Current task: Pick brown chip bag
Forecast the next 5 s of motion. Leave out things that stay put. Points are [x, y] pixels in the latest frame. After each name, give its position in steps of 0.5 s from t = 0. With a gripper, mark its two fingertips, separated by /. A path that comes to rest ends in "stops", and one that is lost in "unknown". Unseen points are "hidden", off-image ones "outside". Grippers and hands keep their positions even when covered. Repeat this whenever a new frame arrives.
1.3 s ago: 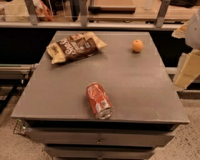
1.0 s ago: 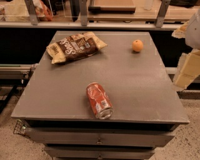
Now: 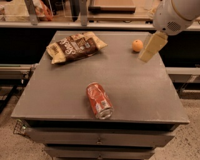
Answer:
brown chip bag: [75, 47] [75, 47] [75, 47] [75, 47] [75, 47] [75, 47] [75, 47] [75, 46] [76, 45] [83, 41] [95, 34]
robot gripper: [142, 62]/[140, 56] [137, 60]/[135, 54] [132, 58]/[131, 52] [110, 56]/[111, 51] [93, 52]/[95, 47] [89, 54]/[92, 47] [89, 52]/[92, 46] [93, 49]/[94, 45] [96, 47]/[97, 44] [101, 36]/[102, 33] [109, 16]/[110, 13]

